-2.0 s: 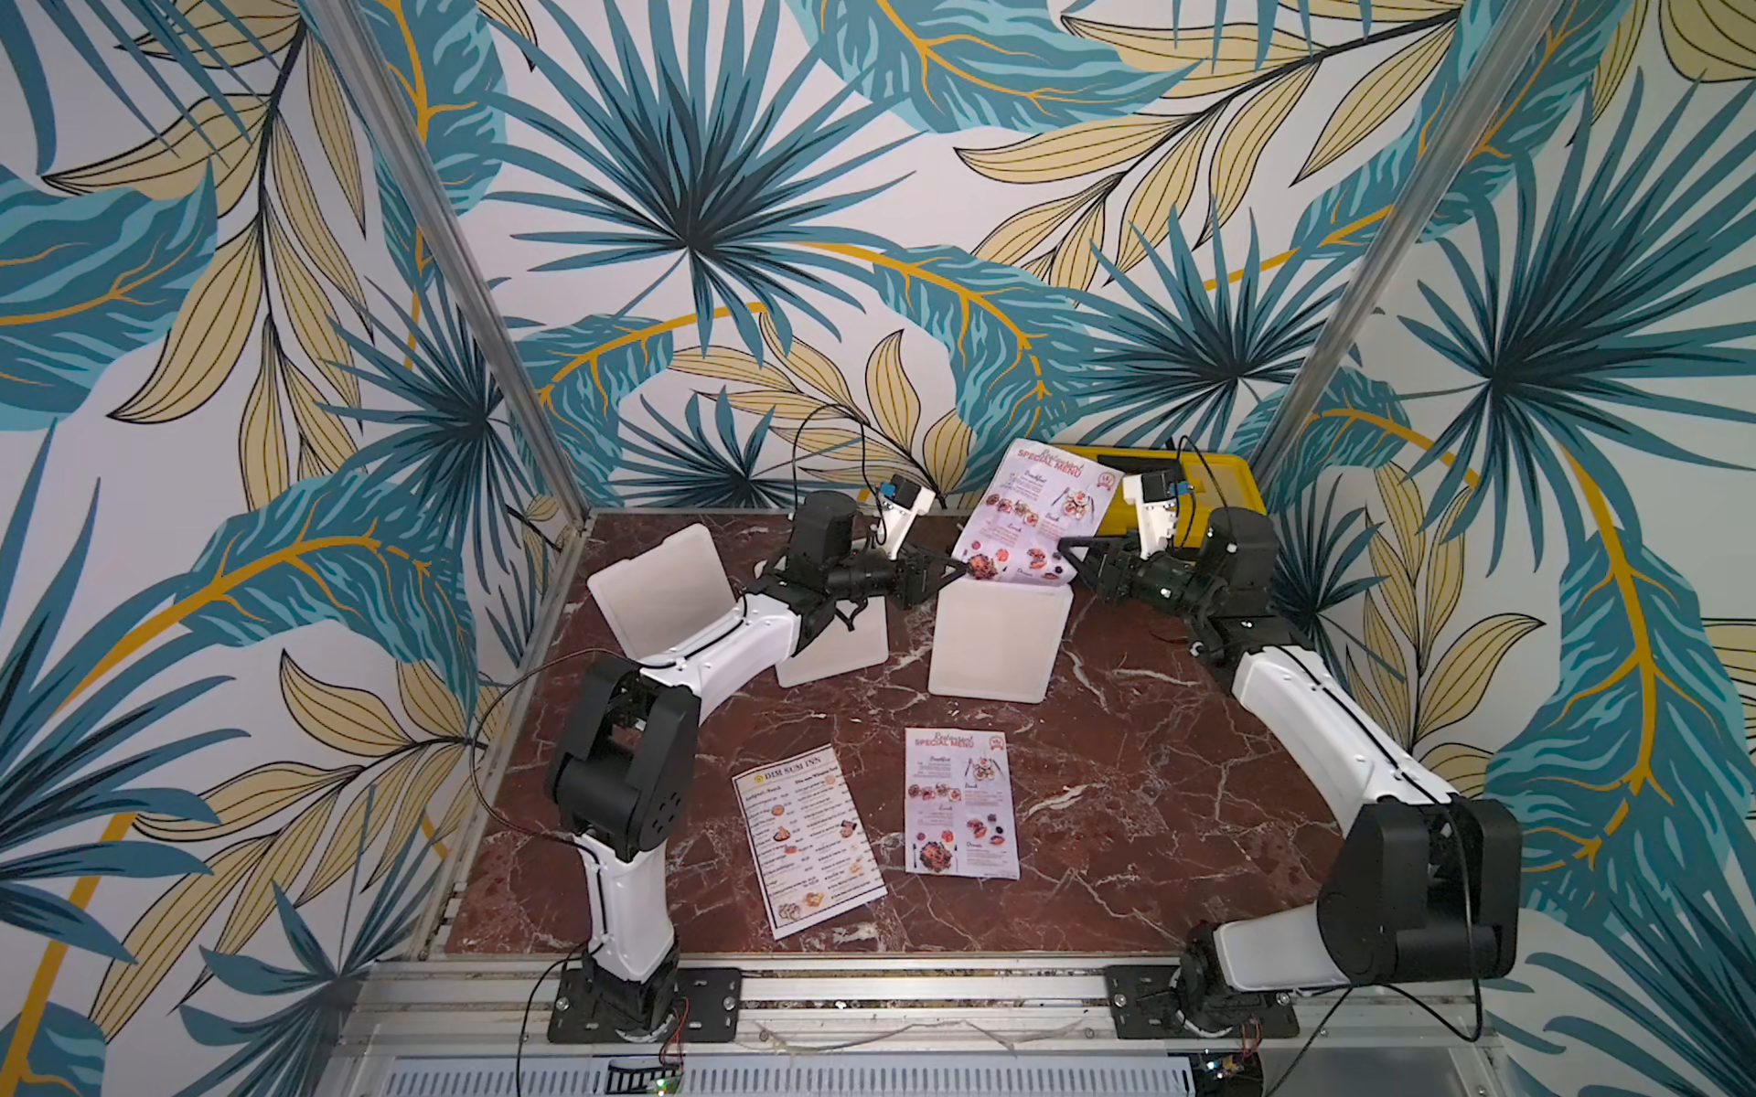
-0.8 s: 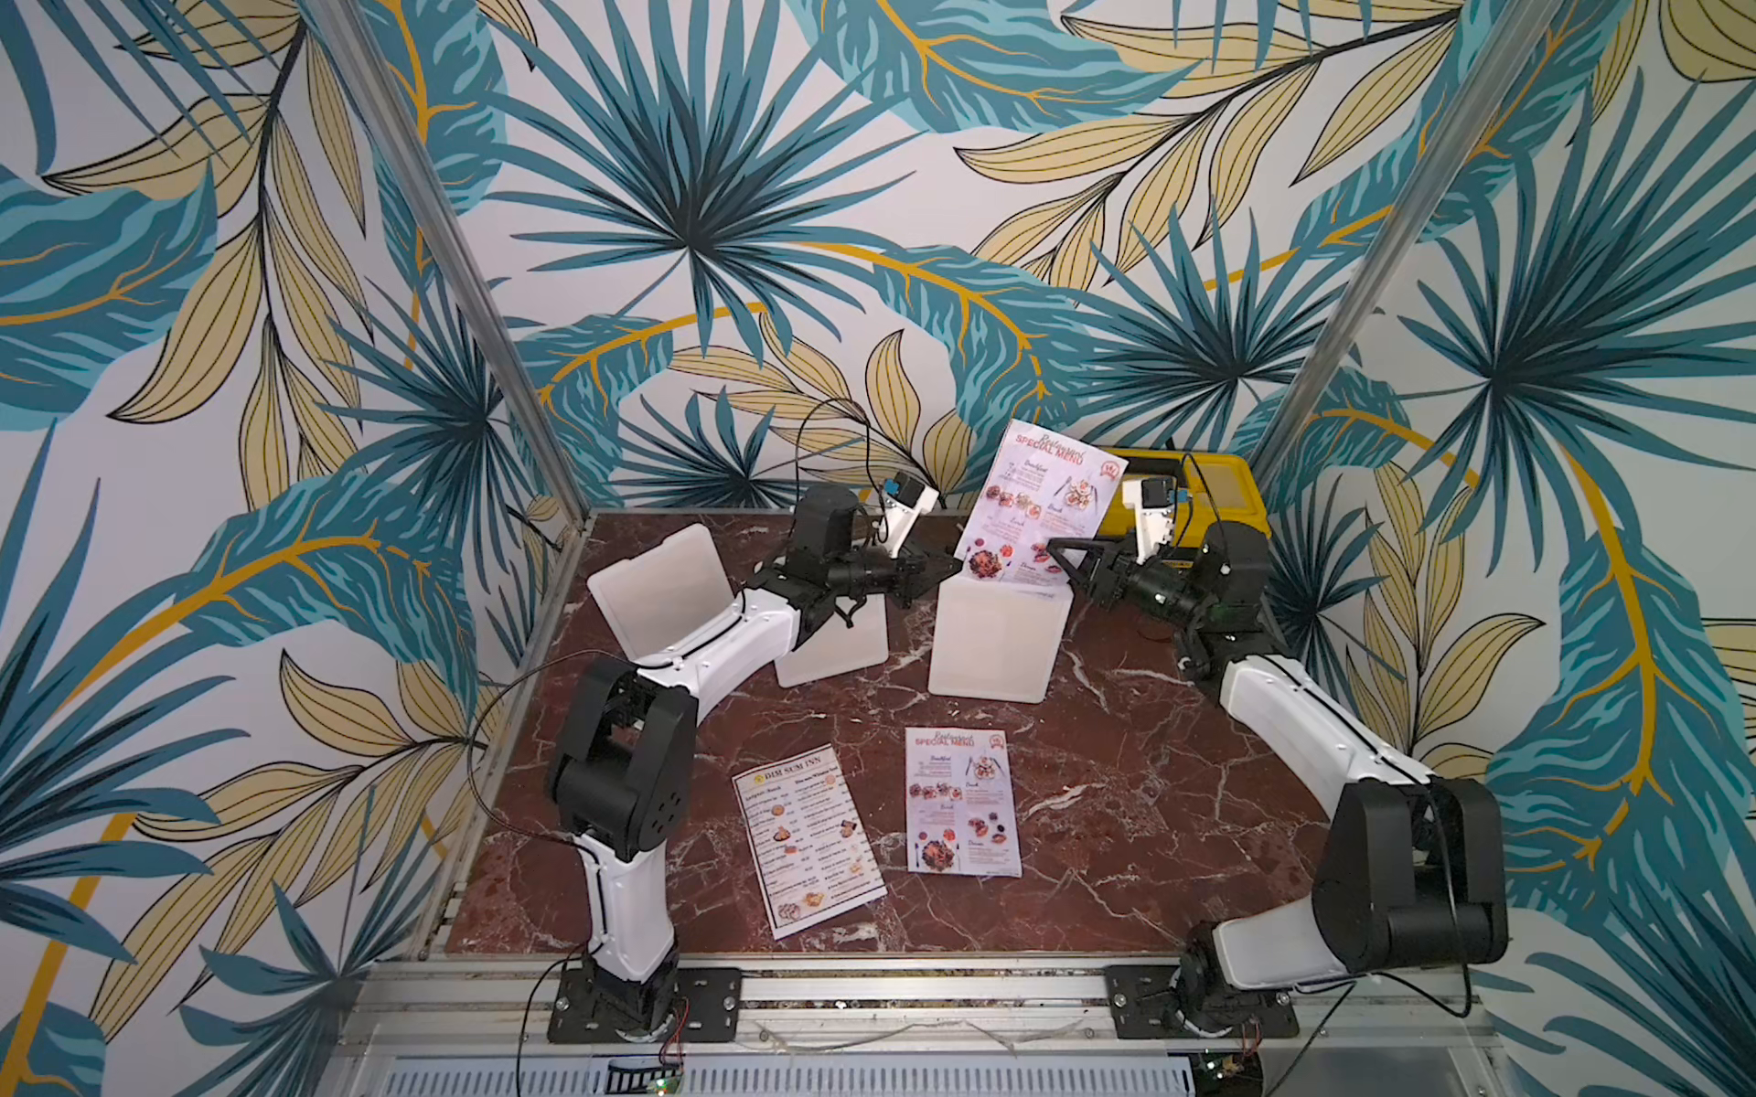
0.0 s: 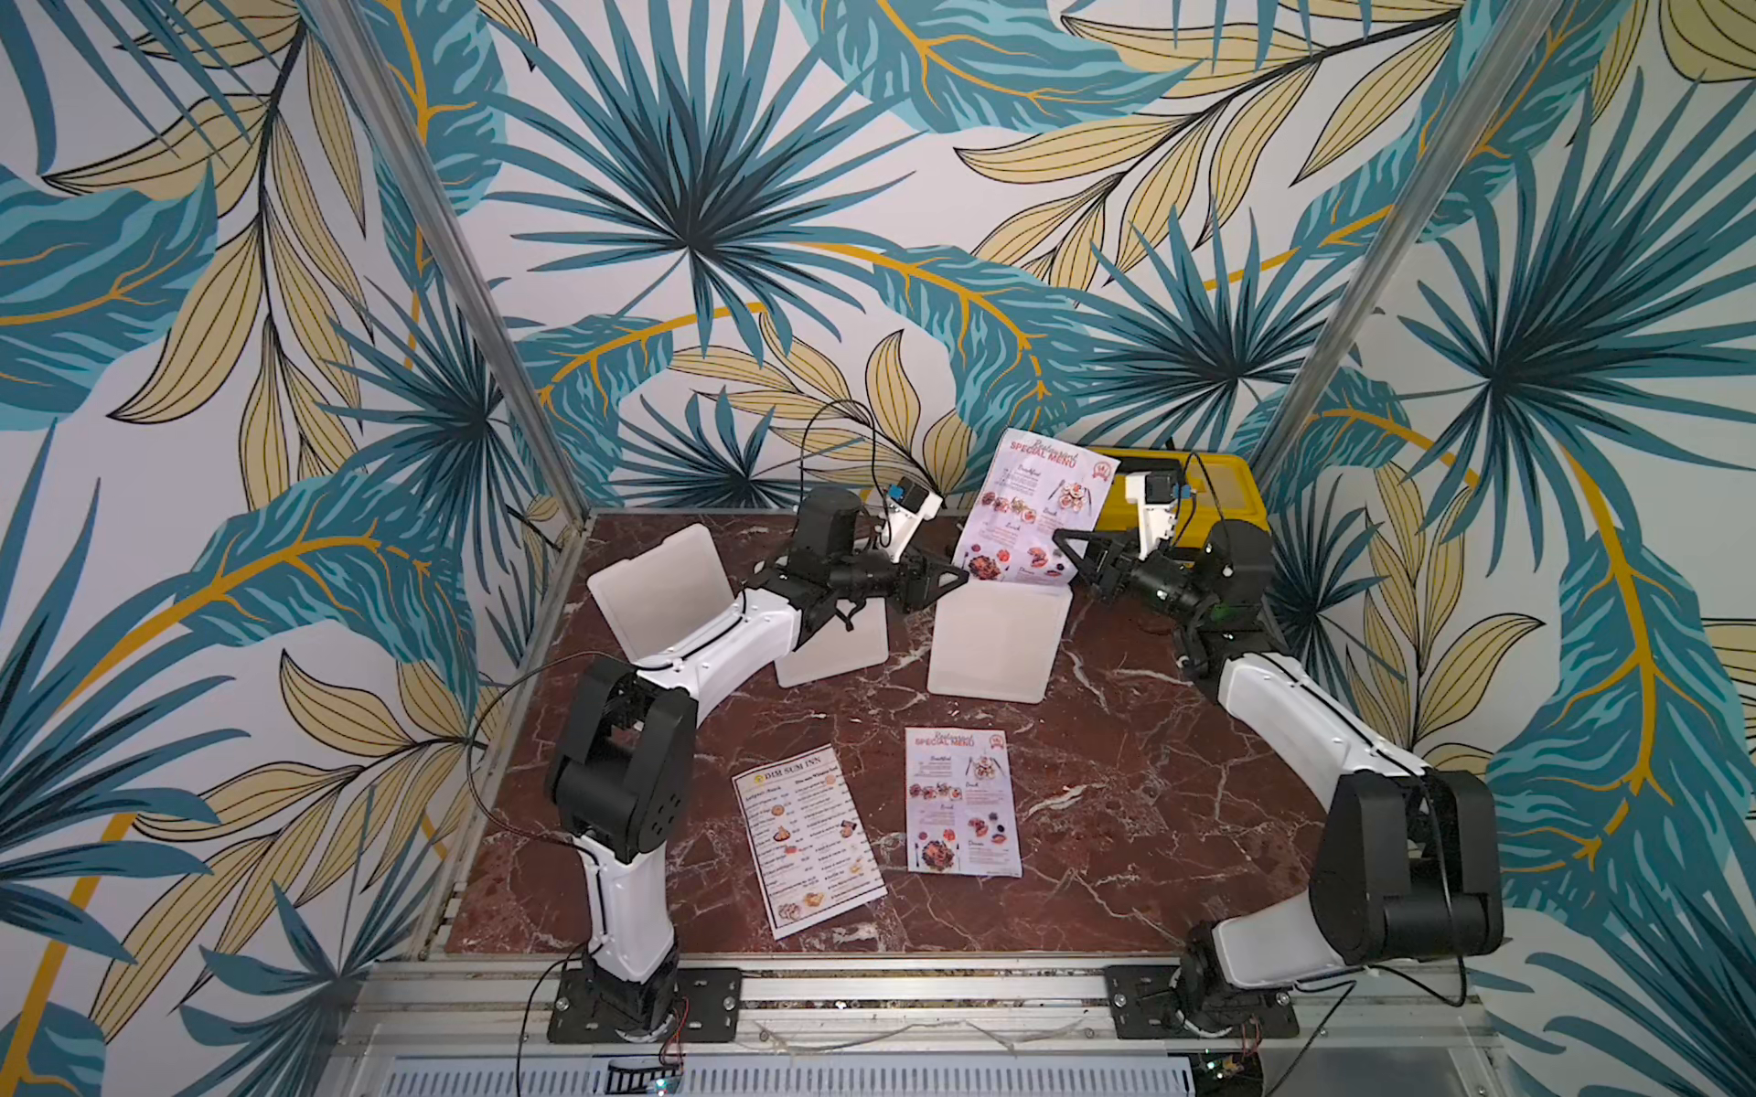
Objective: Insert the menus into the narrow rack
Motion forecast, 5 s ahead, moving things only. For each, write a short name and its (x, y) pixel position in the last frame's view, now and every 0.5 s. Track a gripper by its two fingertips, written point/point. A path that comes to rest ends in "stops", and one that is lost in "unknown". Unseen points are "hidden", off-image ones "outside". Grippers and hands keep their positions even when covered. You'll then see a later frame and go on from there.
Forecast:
pink menu sheet: (1034, 510) (1032, 519) (1034, 524) (1023, 524) (1023, 535) (1018, 535) (1014, 539) (1013, 540) (1013, 529) (1010, 538) (1005, 565)
robot's right gripper: (1053, 539)/(1053, 539) (1052, 543)/(1053, 543) (1059, 543)/(1059, 543) (1045, 542)/(1046, 542) (1057, 548)/(1058, 548) (1046, 546)/(1046, 546) (1046, 551)/(1046, 551) (1023, 568)/(1038, 559) (1014, 544)/(1032, 532) (1028, 534)/(1028, 533) (1022, 563)/(1032, 554)

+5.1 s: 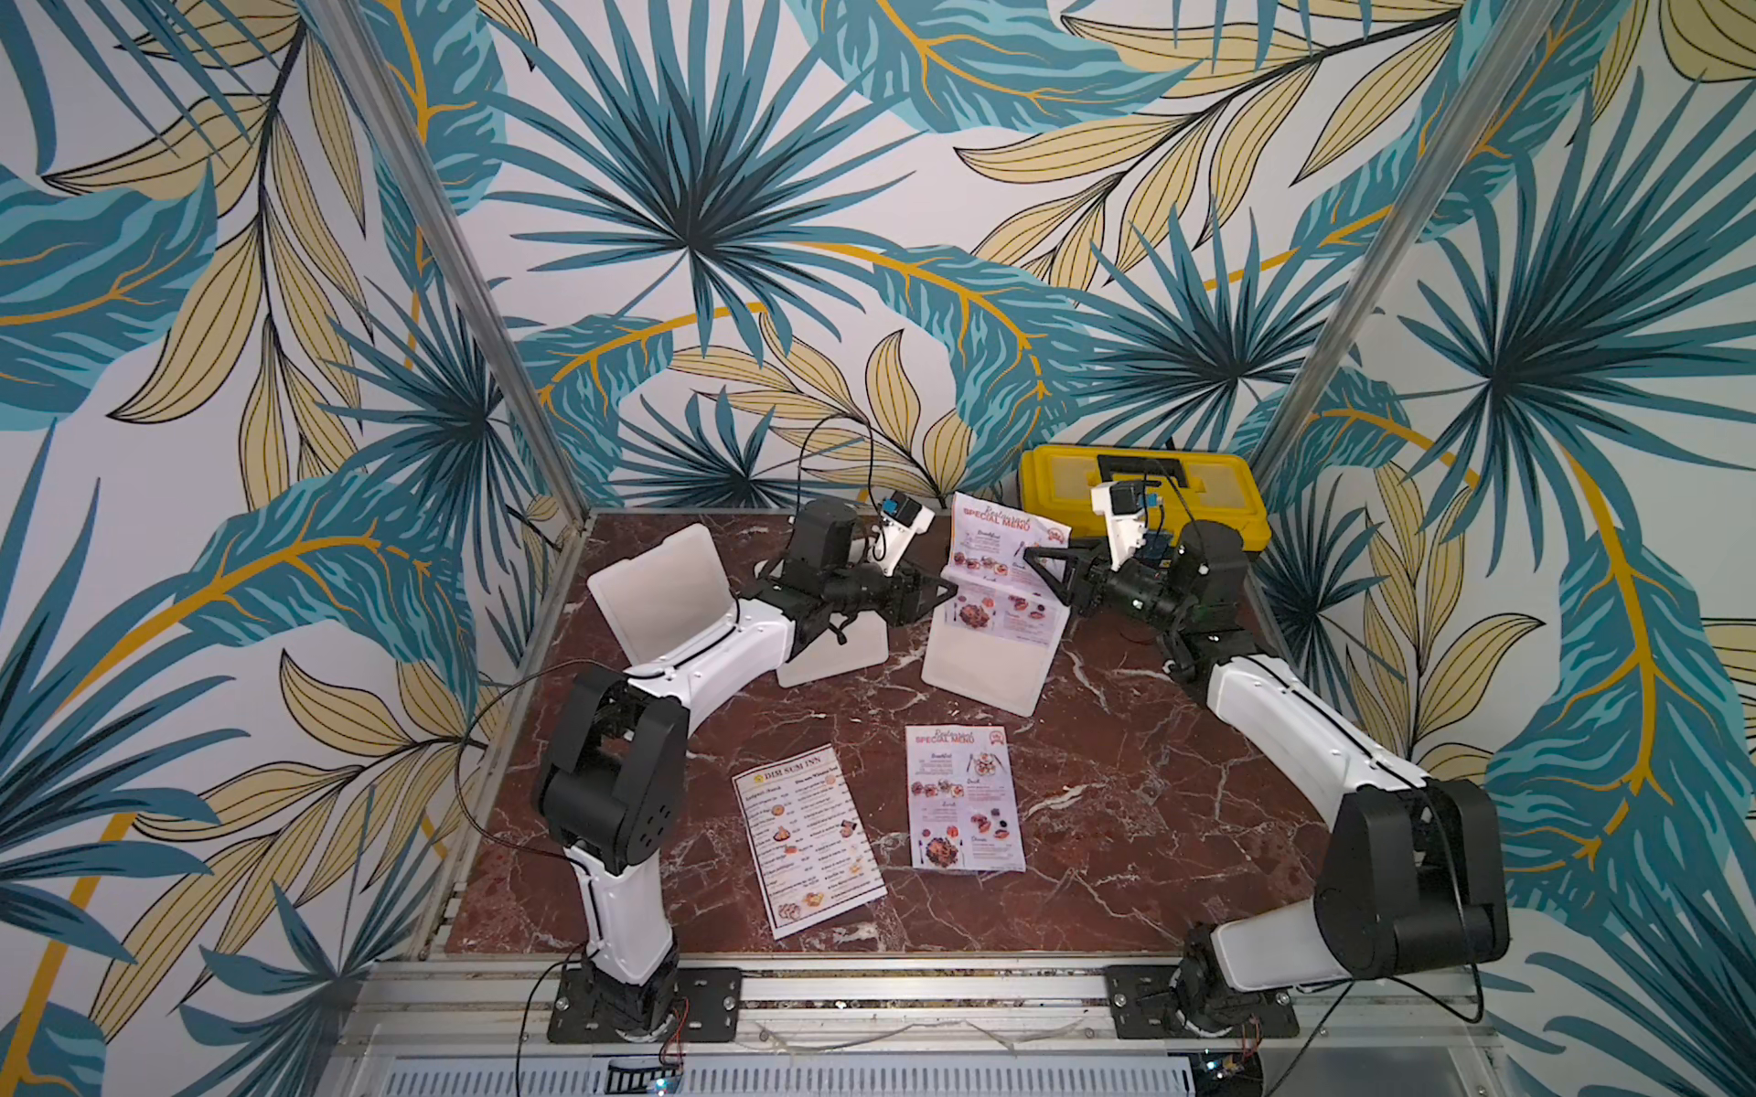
pink menu sheet: (1004, 570) (1004, 573) (1001, 591) (1001, 595) (1001, 596) (1001, 600) (1000, 607) (999, 613) (999, 614) (997, 619) (993, 632)
robot's left gripper: (942, 578)/(958, 590) (933, 584)/(949, 598) (891, 598)/(908, 612) (878, 611)/(895, 628) (876, 612)/(893, 628) (875, 611)/(893, 628) (875, 611)/(892, 628) (875, 613)/(892, 629) stops
robot's right gripper: (1023, 558)/(1036, 548) (1035, 544)/(1036, 544) (1037, 566)/(1051, 557) (1046, 555)/(1046, 555) (1048, 569)/(1051, 567) (1044, 567)/(1045, 566) (1036, 571)/(1036, 571) (1028, 584)/(1040, 577) (1063, 550)/(1086, 548) (1013, 543)/(1039, 540) (996, 573)/(1021, 568)

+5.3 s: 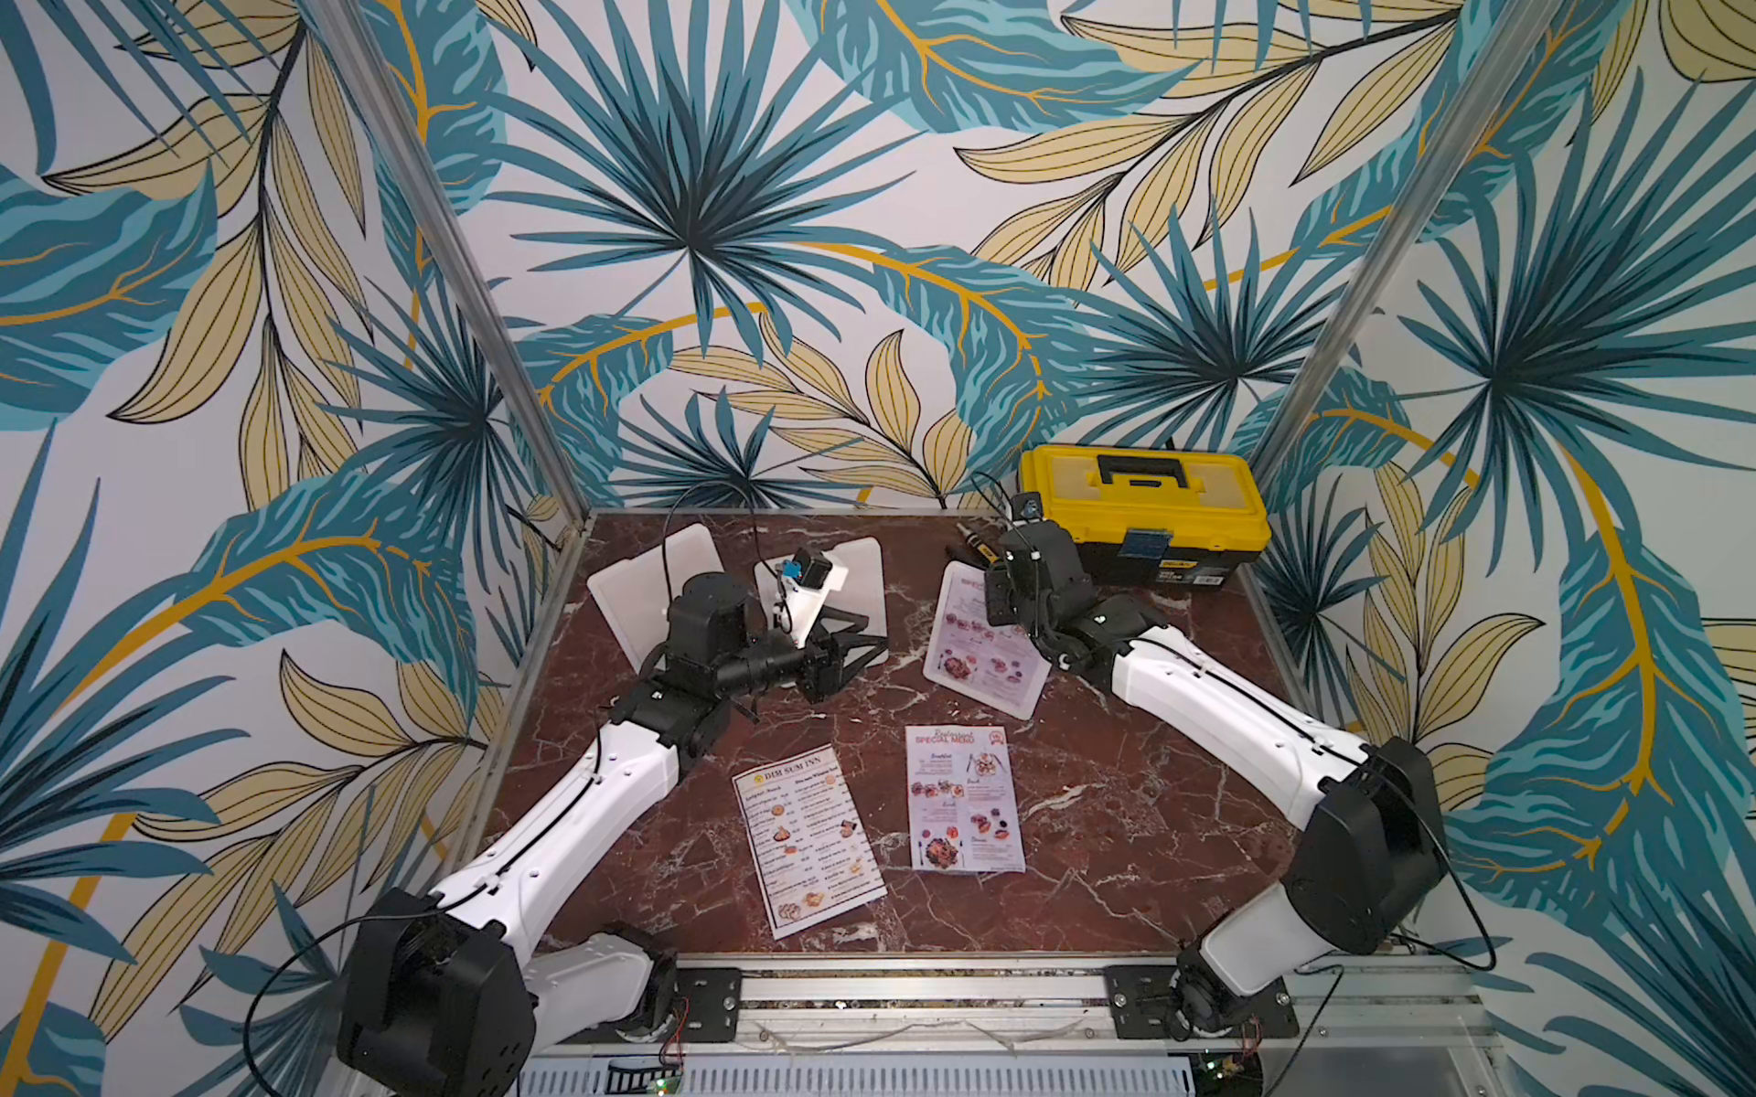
pink menu sheet: (991, 639) (991, 639) (993, 639) (993, 639) (993, 631) (999, 609) stops
white narrow rack: (996, 642) (996, 642) (996, 642) (996, 642) (996, 634) (1001, 612) stops
white narrow rack: (823, 612) (823, 612) (823, 612) (823, 612) (823, 612) (823, 612) (823, 612) (823, 612) (822, 611) (818, 609) (791, 629)
robot's left gripper: (868, 622)/(886, 642) (872, 614)/(900, 640) (925, 640)/(949, 673) (924, 647)/(950, 669) (921, 641)/(948, 654) (948, 615)/(971, 623) (961, 609)/(986, 615) (936, 579)/(969, 598) (781, 651)/(837, 679) (740, 662)/(802, 676) (742, 663)/(803, 676)
robot's right gripper: (996, 575)/(1021, 571) (985, 579)/(1057, 565) (1017, 682)/(1086, 671) (1007, 688)/(1060, 686) (1019, 676)/(1063, 682) (1035, 659)/(1075, 673) (1037, 642)/(1074, 657) (1020, 658)/(1062, 667) (922, 656)/(965, 635) (850, 616)/(888, 585) (828, 637)/(851, 607)

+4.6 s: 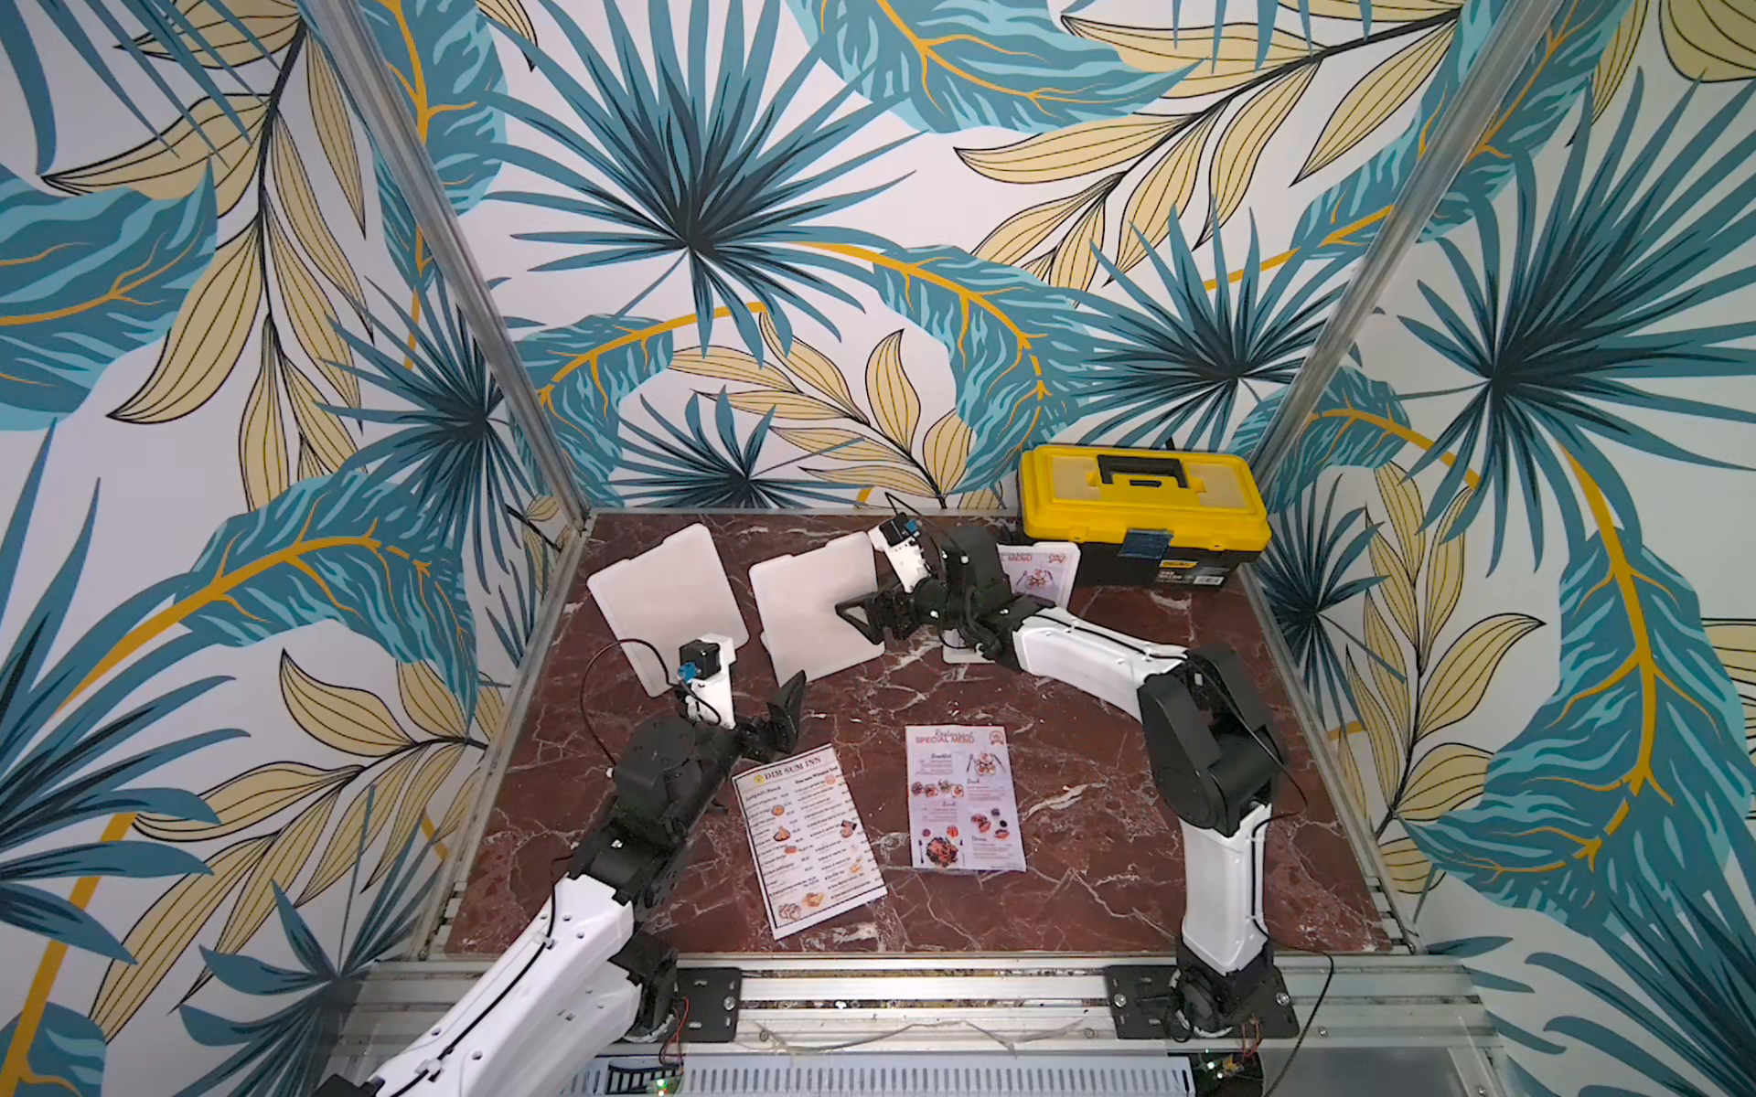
white narrow rack: (818, 609) (785, 634) (777, 639) (778, 642) (782, 650) (826, 656) (876, 631) (881, 631) (880, 631) stops
robot's left gripper: (740, 662)/(801, 675) (744, 663)/(804, 677) (747, 663)/(807, 679) (747, 665)/(807, 681) (750, 667)/(810, 683) (763, 669)/(825, 687) (790, 674)/(846, 685) (791, 671)/(846, 684) (799, 676)/(853, 692) stops
robot's right gripper: (839, 613)/(875, 582) (826, 653)/(847, 623) (819, 653)/(843, 619) (816, 653)/(826, 633) (831, 670)/(835, 663) (886, 662)/(889, 656) (923, 648)/(926, 643) (941, 665)/(954, 652) (959, 655)/(977, 643) (921, 653)/(942, 643) (946, 641)/(970, 637)

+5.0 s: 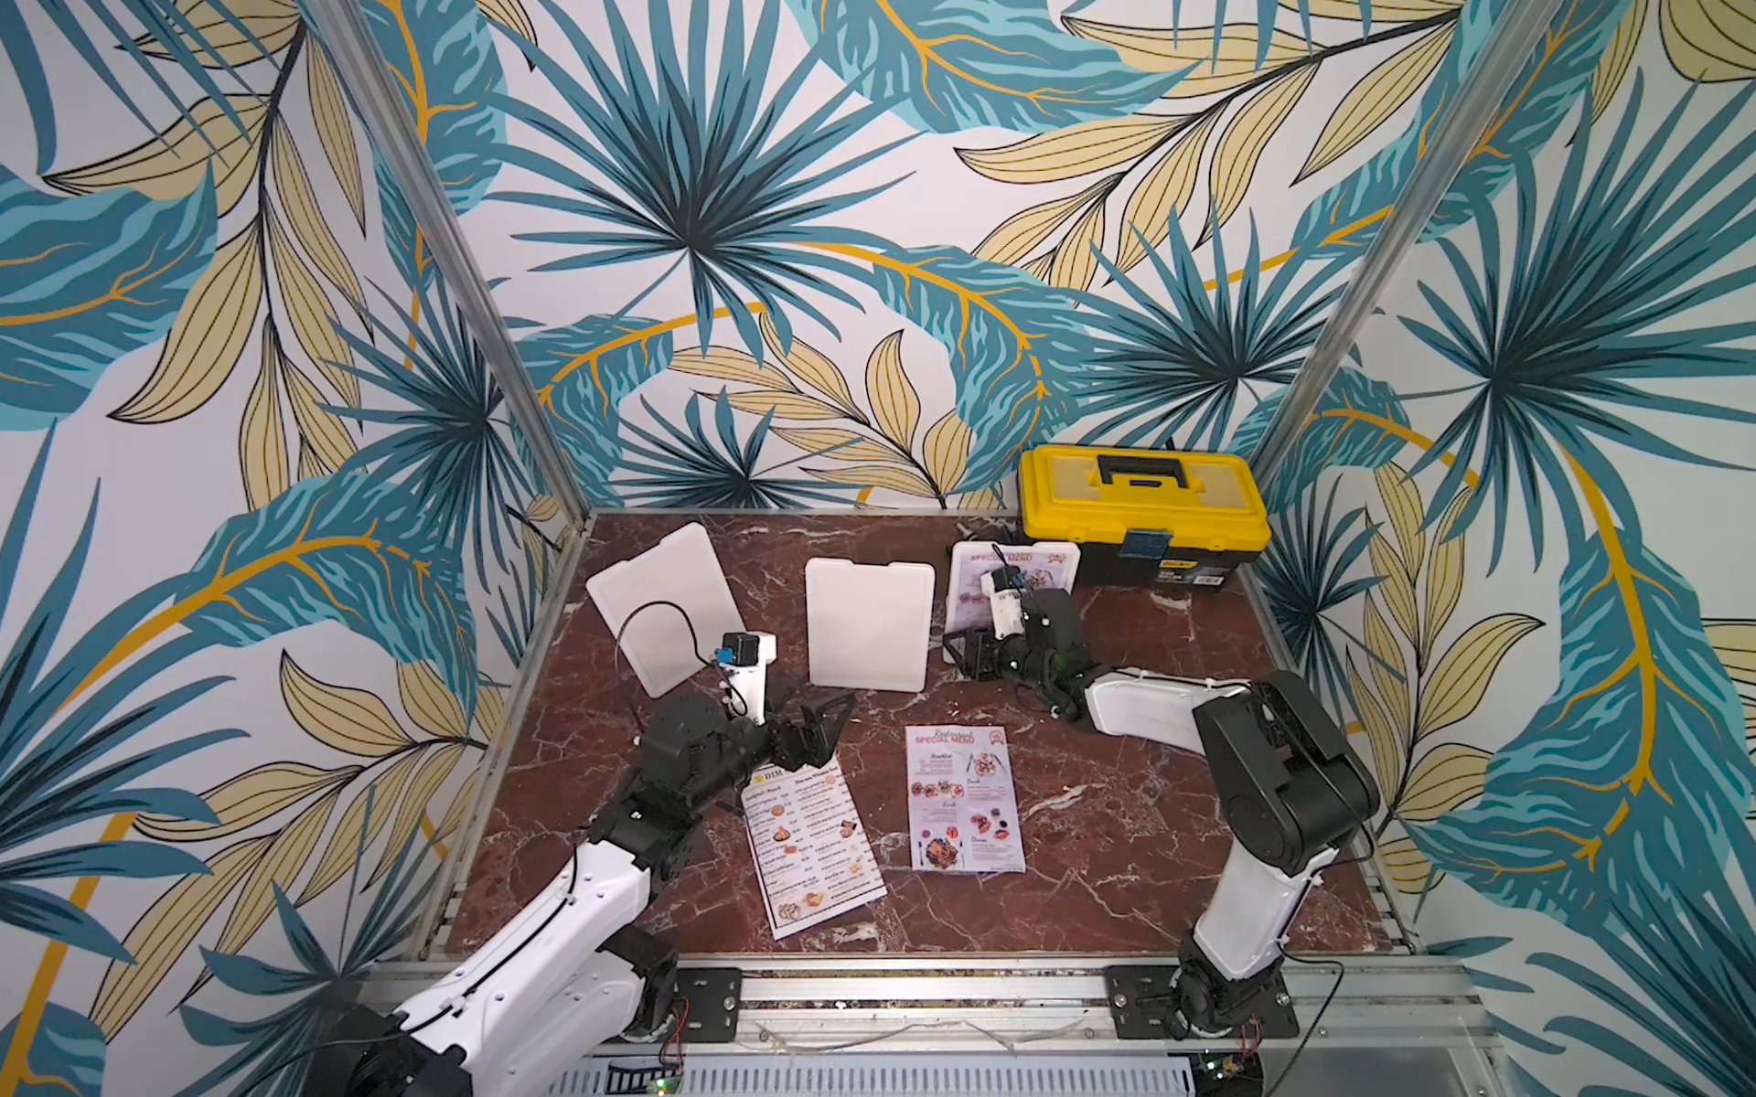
pink menu sheet: (963, 798) (963, 798) (963, 798) (965, 798) (968, 796) (953, 764) (933, 726) (942, 721) (949, 730) (952, 740) (955, 721)
robot's left gripper: (801, 683)/(854, 699) (859, 732)/(901, 729) (889, 790)/(934, 775) (912, 823)/(959, 808) (926, 812)/(948, 804) (920, 762)/(921, 762) (893, 727)/(894, 728) (903, 743)/(903, 744) (906, 757)/(907, 759) (891, 742)/(904, 761) (877, 739)/(892, 763)
robot's right gripper: (946, 641)/(970, 637) (978, 684)/(1003, 684) (970, 738)/(995, 735) (975, 762)/(1000, 760) (969, 756)/(993, 754) (979, 714)/(1030, 707) (995, 752)/(1040, 726) (965, 773)/(997, 730) (952, 764)/(964, 723) (966, 749)/(966, 749) (974, 735)/(974, 735)

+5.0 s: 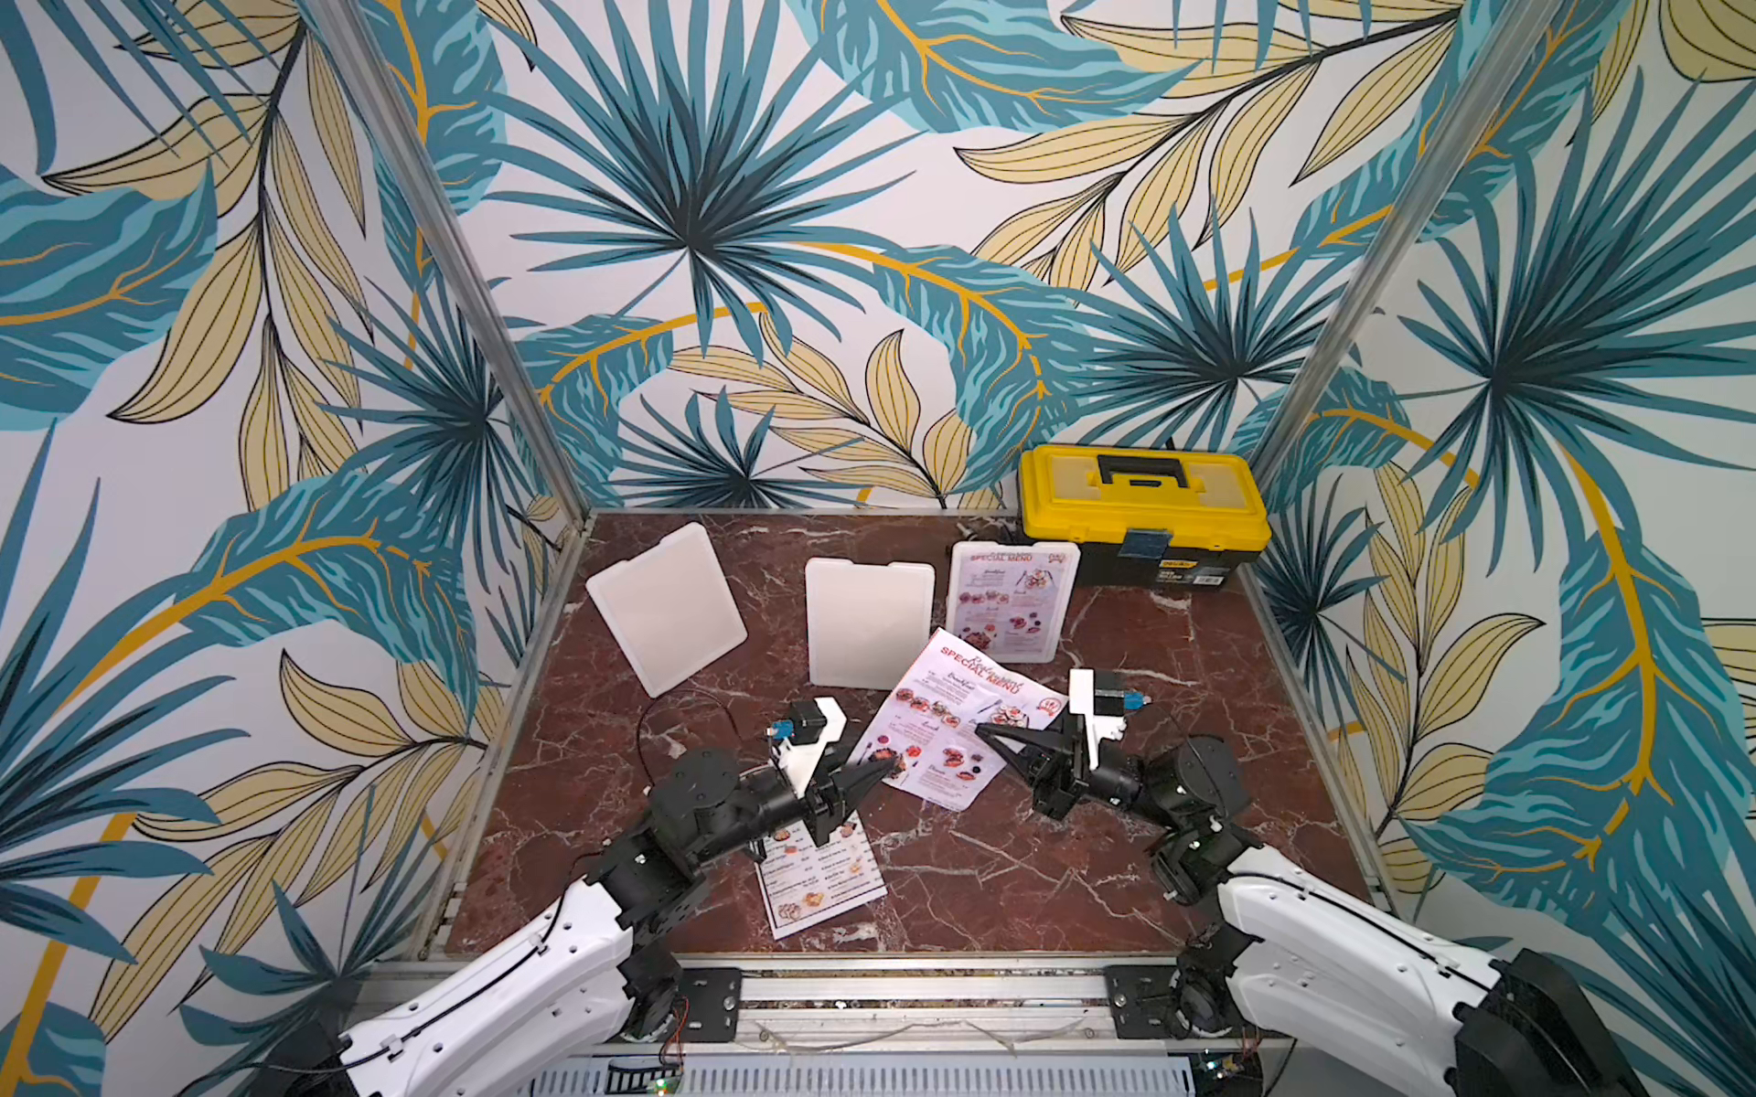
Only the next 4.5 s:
pink menu sheet: (955, 721) (952, 697) (933, 663) (919, 631) (921, 607) (920, 586) (903, 533) (887, 491) (880, 474) (878, 474)
robot's left gripper: (877, 739)/(892, 763) (877, 738)/(878, 739) (865, 699)/(865, 701) (859, 669)/(860, 670) (870, 664)/(871, 665) (859, 643)/(860, 644) (845, 582)/(846, 582) (826, 525)/(828, 526) stops
robot's right gripper: (974, 735)/(974, 735) (963, 717)/(964, 714) (959, 650)/(963, 640) (938, 633)/(945, 617) (947, 609)/(953, 582) (949, 583)/(950, 580) (932, 525)/(932, 524) (914, 486)/(915, 486) (901, 470)/(902, 470) (902, 469)/(902, 468)

